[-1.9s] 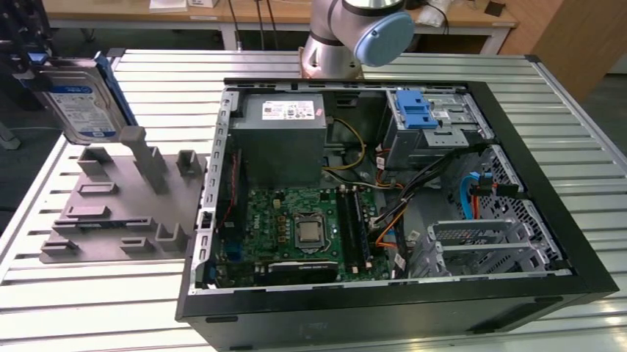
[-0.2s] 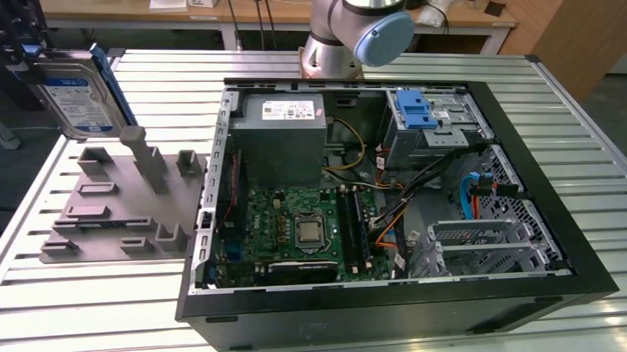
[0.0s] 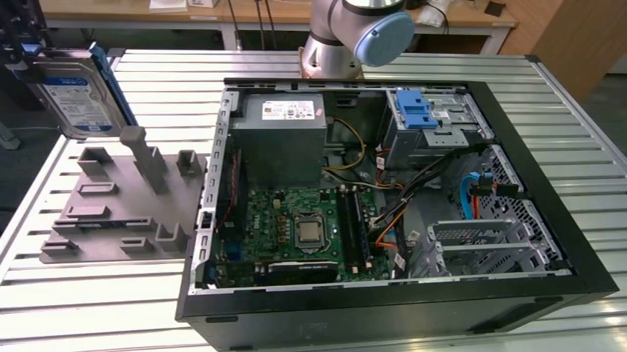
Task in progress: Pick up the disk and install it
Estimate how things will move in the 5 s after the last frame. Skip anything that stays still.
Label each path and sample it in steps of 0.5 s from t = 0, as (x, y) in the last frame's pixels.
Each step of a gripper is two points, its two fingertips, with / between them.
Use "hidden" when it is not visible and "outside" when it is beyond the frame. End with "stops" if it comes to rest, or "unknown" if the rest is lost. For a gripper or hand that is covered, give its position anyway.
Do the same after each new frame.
hard disk in blue caddy: (82, 96) (82, 94) (81, 92) (79, 90) (79, 87) (78, 85) (76, 83) (75, 80) (74, 78) (72, 75) (71, 72)
gripper: (50, 70)/(40, 82) (48, 68)/(39, 80) (46, 65)/(37, 77) (45, 63)/(35, 75) (43, 61)/(34, 72) (42, 58)/(32, 70) (40, 56)/(30, 68) (38, 53)/(28, 65) (37, 50)/(26, 62) (34, 47)/(24, 59) (32, 44)/(22, 56)

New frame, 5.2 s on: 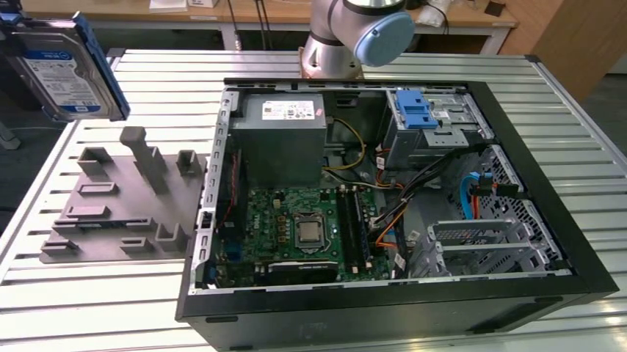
hard disk in blue caddy: (71, 71) (69, 69) (68, 66) (67, 64) (65, 62) (64, 59) (62, 57) (60, 54) (58, 50) (56, 46) (54, 42)
gripper: (32, 43)/(21, 55) (30, 41)/(20, 53) (28, 38)/(17, 49) (26, 34)/(15, 46) (24, 32)/(13, 43) (22, 29)/(11, 40) (20, 26)/(8, 37) (18, 22)/(6, 34) (16, 19)/(3, 30) (13, 15)/(0, 26) (9, 10)/outside

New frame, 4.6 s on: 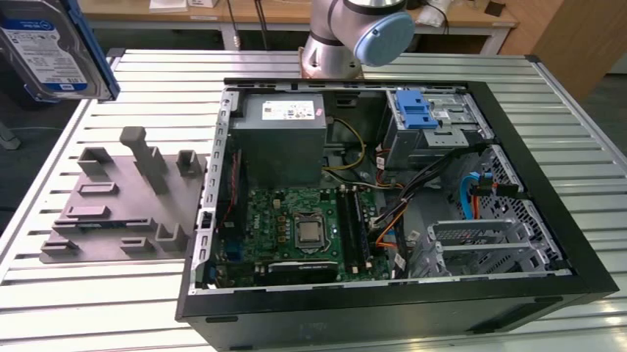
hard disk in blue caddy: (56, 45) (54, 41) (51, 36) (49, 31) (46, 25) (44, 21) stops
gripper: (12, 14)/outside (9, 9)/outside (5, 3)/outside outside outside outside outside stops

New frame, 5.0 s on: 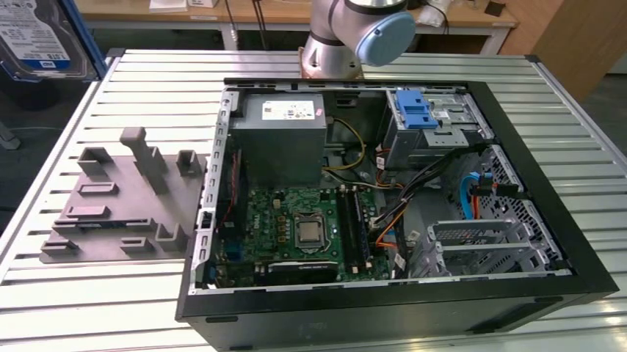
hard disk in blue caddy: (40, 19) (44, 21) (51, 23) (57, 24) (61, 26) (62, 30) (66, 33) (71, 36) (78, 38) (87, 40) (94, 42)
gripper: outside outside outside outside outside outside outside outside/(5, 4) outside/(13, 6) outside/(22, 8) outside/(31, 10)

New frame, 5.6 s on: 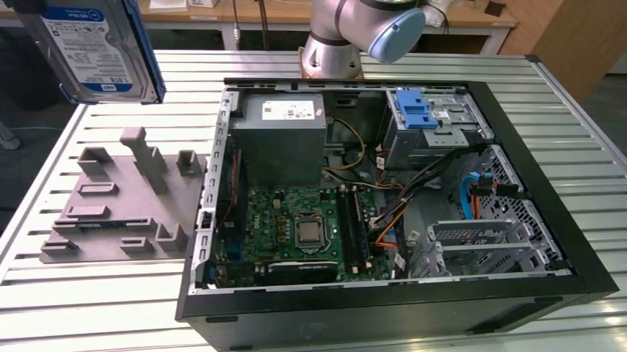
hard disk in blue caddy: (101, 44) (111, 47) (120, 50) (128, 51) (136, 49) (144, 47) (152, 48) (156, 48) (160, 50) (168, 51) (178, 53)
gripper: (53, 0)/(41, 13) (65, 4)/(53, 17) (74, 6)/(62, 19) (83, 7)/(72, 20) (92, 3)/(82, 17) (103, 3)/(94, 18) (112, 4)/(104, 19) (114, 5)/(105, 19) (118, 6)/(110, 21) (126, 8)/(118, 23) (136, 10)/(128, 25)

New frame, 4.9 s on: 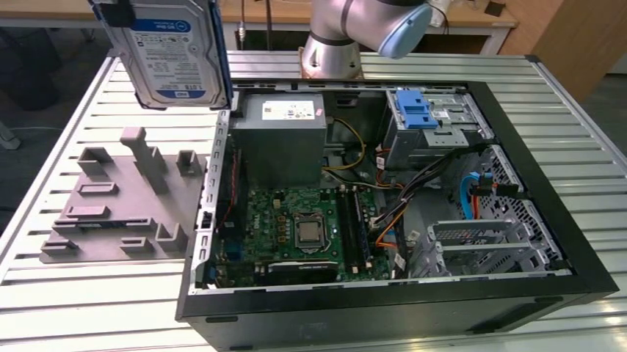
hard disk in blue caddy: (176, 53) (183, 54) (194, 55) (203, 56) (210, 57) (215, 57) (219, 57) (224, 57) (232, 57) (241, 57) (250, 57)
gripper: (134, 9)/(126, 24) (144, 11)/(138, 26) (155, 13)/(149, 28) (166, 14)/(160, 29) (173, 15)/(167, 30) (176, 15)/(171, 30) (183, 15)/(178, 30) (190, 15)/(185, 30) (194, 15)/(189, 30) (198, 16)/(193, 30) (210, 16)/(206, 31)

